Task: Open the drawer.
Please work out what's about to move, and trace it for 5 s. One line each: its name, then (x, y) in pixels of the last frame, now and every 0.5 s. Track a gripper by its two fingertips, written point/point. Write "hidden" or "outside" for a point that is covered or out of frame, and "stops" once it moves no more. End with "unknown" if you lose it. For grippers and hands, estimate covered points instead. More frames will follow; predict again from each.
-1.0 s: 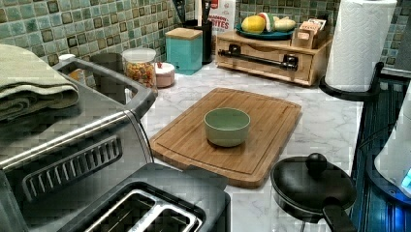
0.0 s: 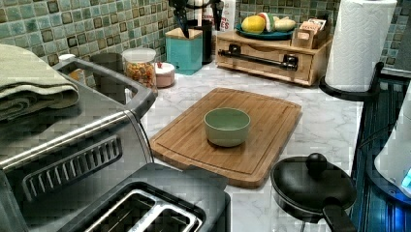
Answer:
black robot gripper: (187, 37)/(216, 28) (205, 43)/(223, 35) (220, 42)/(238, 35) (233, 51)/(248, 42) (238, 60)/(250, 51) (245, 62)/(257, 52) (249, 67)/(261, 57) (244, 73)/(257, 63) (241, 77)/(254, 65) stops

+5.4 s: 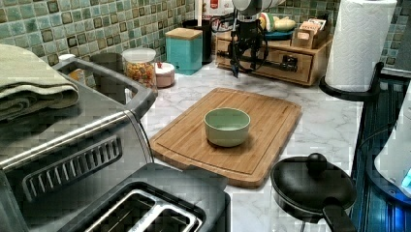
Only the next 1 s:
wooden drawer with black handle: (273, 54) (260, 61) (252, 67)
black robot gripper: (236, 78)/(253, 69) (220, 89)/(236, 79) (210, 97)/(227, 86)

